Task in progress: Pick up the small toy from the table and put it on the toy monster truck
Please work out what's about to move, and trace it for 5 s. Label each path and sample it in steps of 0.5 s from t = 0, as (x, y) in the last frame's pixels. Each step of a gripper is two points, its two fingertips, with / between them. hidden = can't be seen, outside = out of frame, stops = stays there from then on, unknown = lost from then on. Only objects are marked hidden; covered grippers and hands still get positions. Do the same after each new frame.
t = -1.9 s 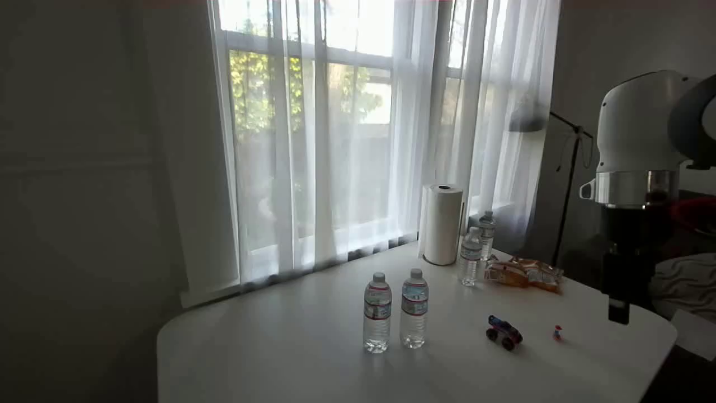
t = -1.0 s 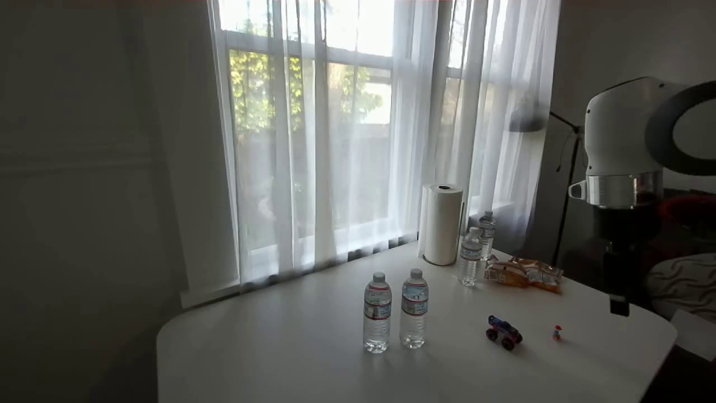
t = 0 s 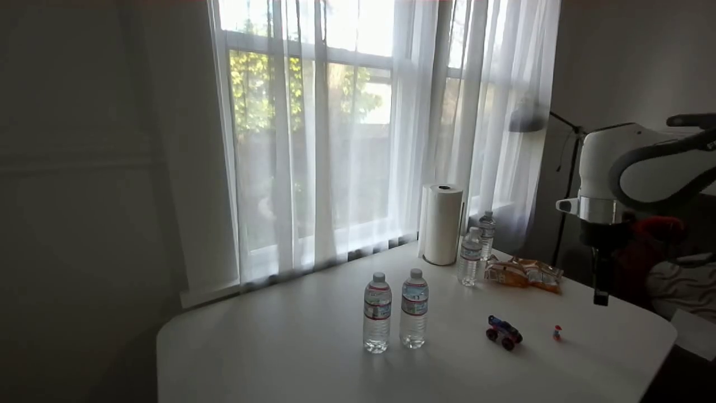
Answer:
small red and white toy figure: (557, 332) (557, 332) (557, 332) (557, 332) (557, 332) (557, 332) (557, 332) (557, 332) (556, 331) (552, 326) (544, 321)
gripper: (596, 283)/(600, 302) (596, 287)/(600, 306) (587, 289)/(589, 308) (576, 297)/(579, 317) (570, 309)/(574, 331) (564, 319)/(566, 336) (561, 321)/(562, 336) (558, 322)/(560, 335) (555, 326)/(556, 331) (553, 323)/(553, 326) (540, 311)/(540, 313)

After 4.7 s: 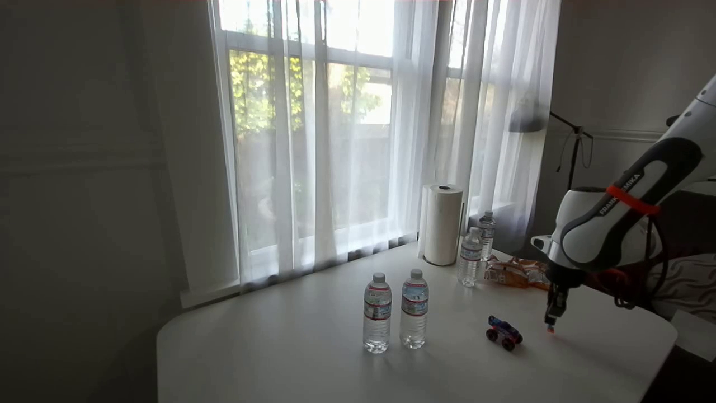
small red and white toy figure: (550, 325) (540, 320) (531, 316) (527, 320) (525, 324) (522, 325) (519, 325) (517, 325) stops
gripper: (549, 319)/(549, 322) (536, 309)/(535, 311) (530, 311)/(529, 313) (527, 314)/(525, 316) (525, 318)/(522, 320) (524, 318)/(521, 320) (523, 318)/(521, 320) (518, 317)/(515, 319) stops

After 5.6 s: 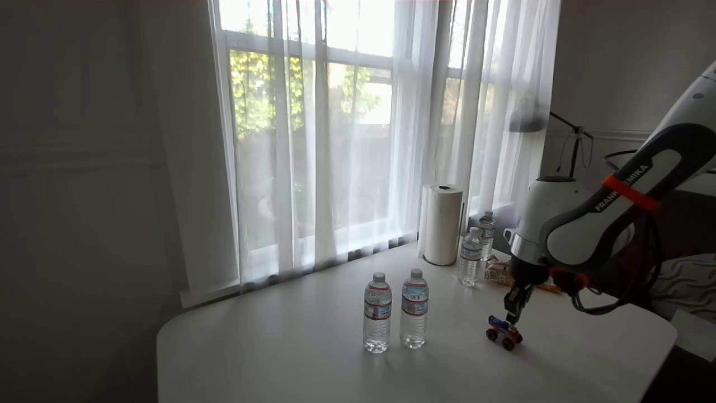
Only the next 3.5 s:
gripper: (513, 319)/(511, 321) (513, 318)/(511, 321) (512, 318)/(510, 320) (510, 317)/(508, 319) (515, 314)/(506, 324) (516, 304)/(502, 320) (523, 277)/(508, 292) (533, 258)/(518, 272)

